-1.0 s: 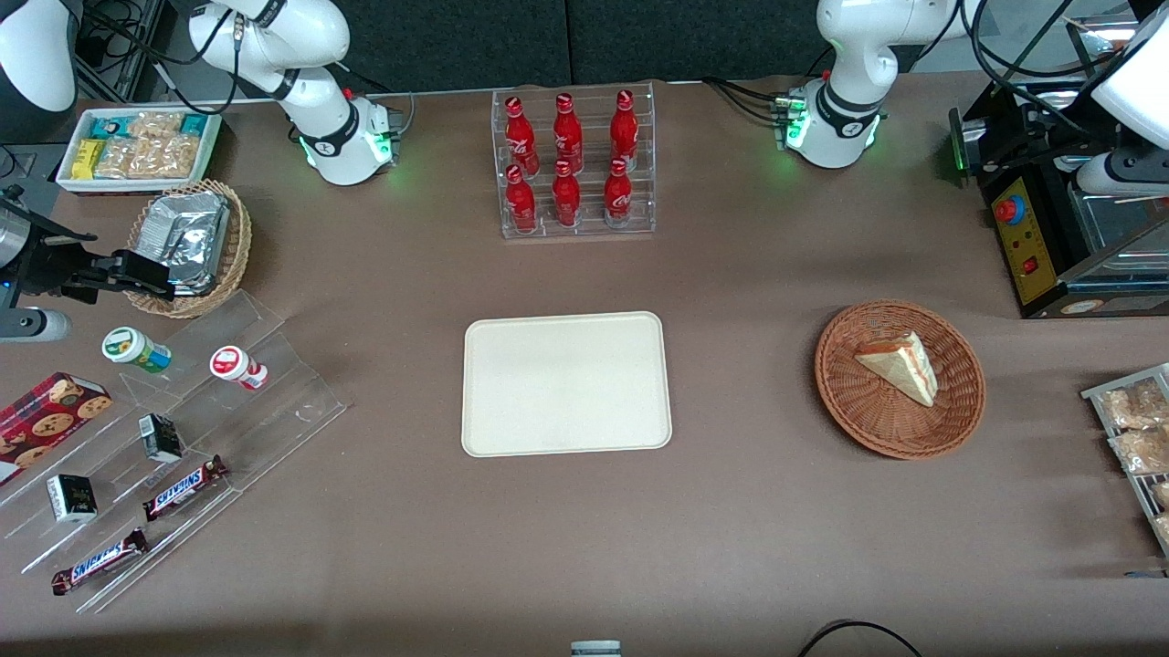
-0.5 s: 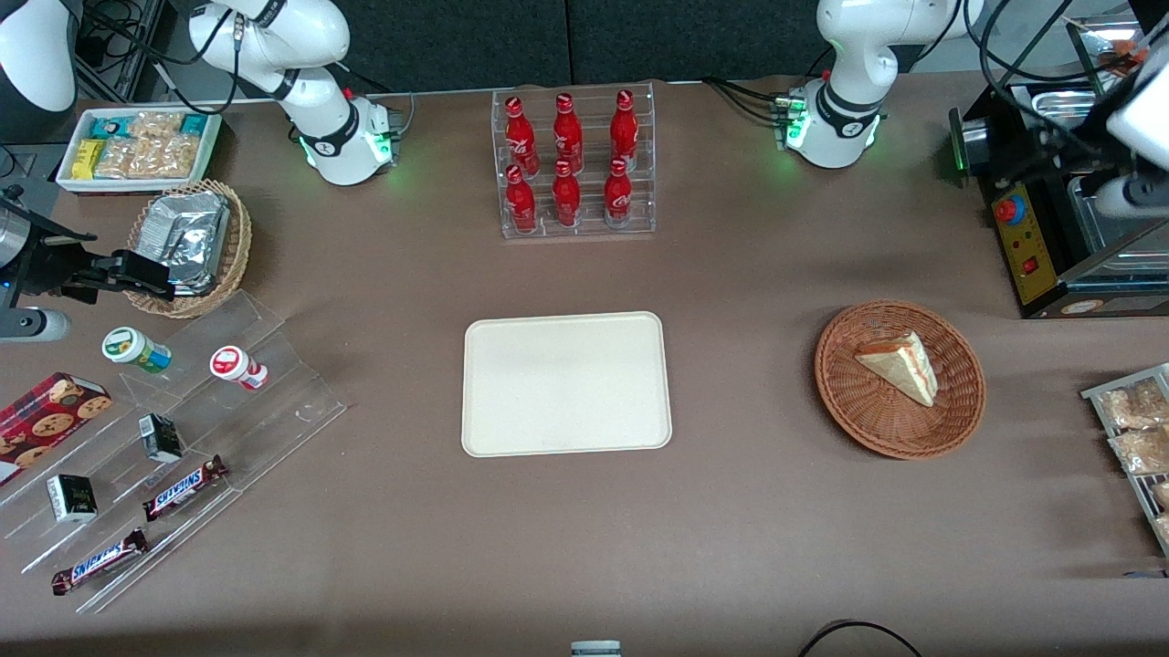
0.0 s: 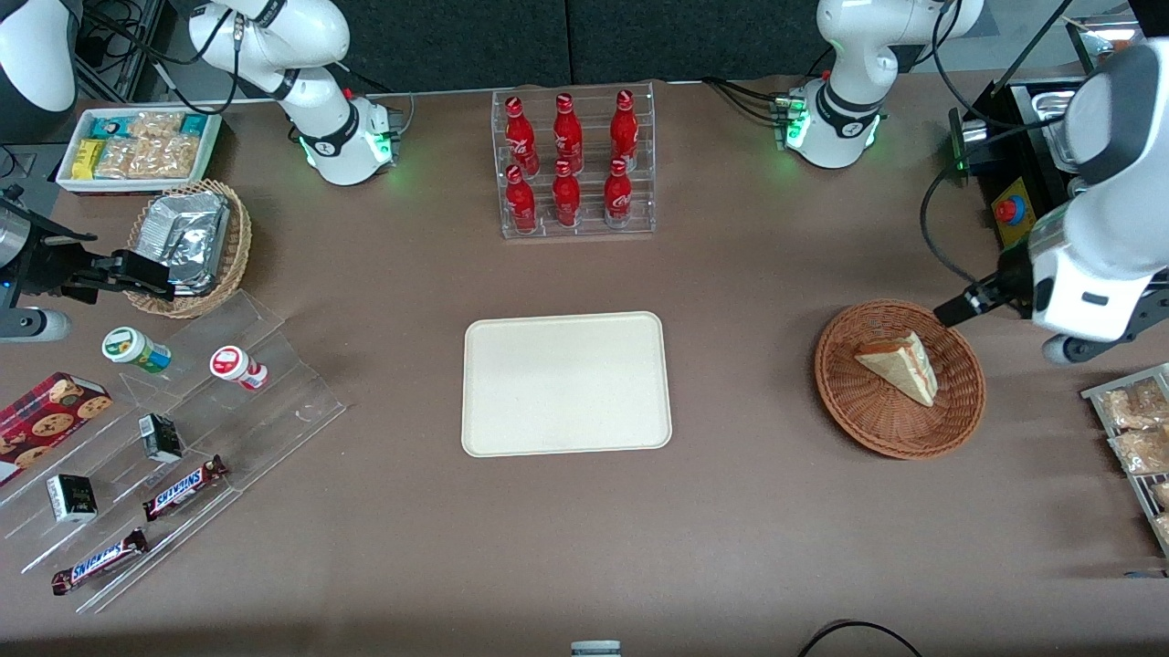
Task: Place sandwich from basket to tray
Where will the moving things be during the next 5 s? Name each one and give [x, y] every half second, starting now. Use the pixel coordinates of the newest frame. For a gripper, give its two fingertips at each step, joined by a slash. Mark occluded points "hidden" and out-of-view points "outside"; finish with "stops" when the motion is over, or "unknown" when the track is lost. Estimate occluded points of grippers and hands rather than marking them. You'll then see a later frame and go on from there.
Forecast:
triangular sandwich: [902, 365] [902, 365] [902, 365] [902, 365] [902, 365] [907, 361] [898, 343] [811, 337] [675, 361] [606, 377] [586, 369]
gripper: [941, 318]/[998, 285] [907, 348]/[943, 306] [915, 351]/[941, 310] [907, 357]/[929, 318] [895, 366]/[915, 329] [903, 361]/[910, 346] [898, 329]/[903, 322] [806, 313]/[814, 308] [663, 327]/[672, 324] [604, 353]/[612, 352] [587, 348]/[595, 347]

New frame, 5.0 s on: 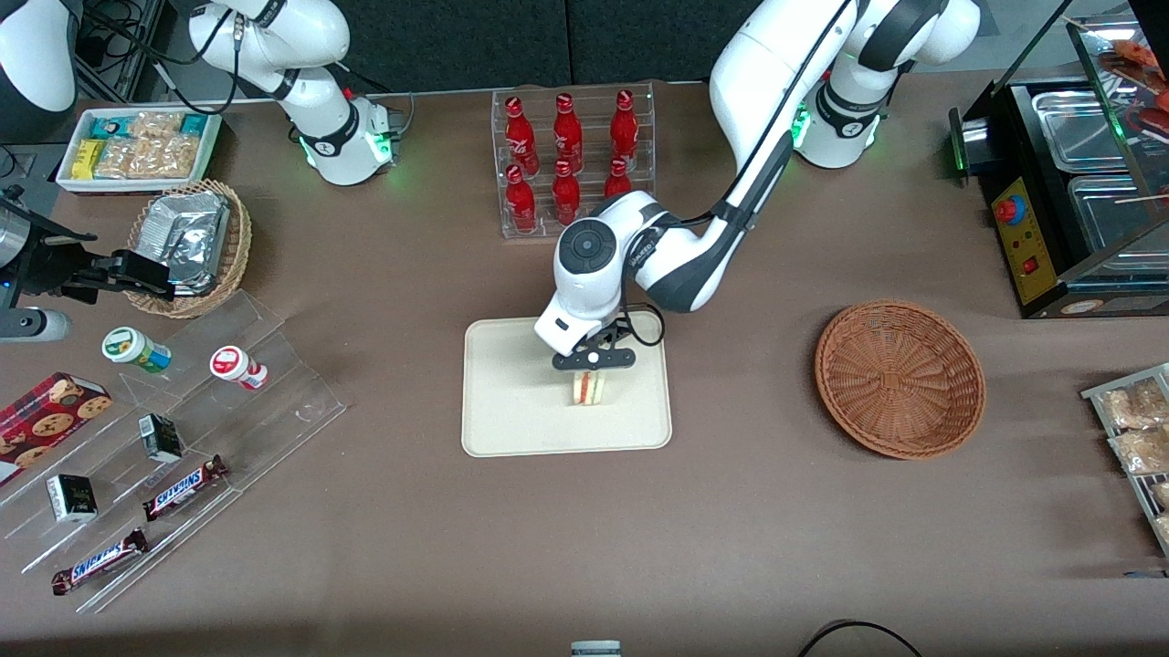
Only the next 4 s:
gripper: [588, 348]/[596, 347] [587, 351]/[595, 351] [578, 353]/[600, 351] [560, 345]/[614, 339] [635, 297]/[699, 280] [805, 243]/[881, 223] [945, 217]/[1026, 201] [1029, 213]/[1108, 202] [977, 214]/[1057, 209]

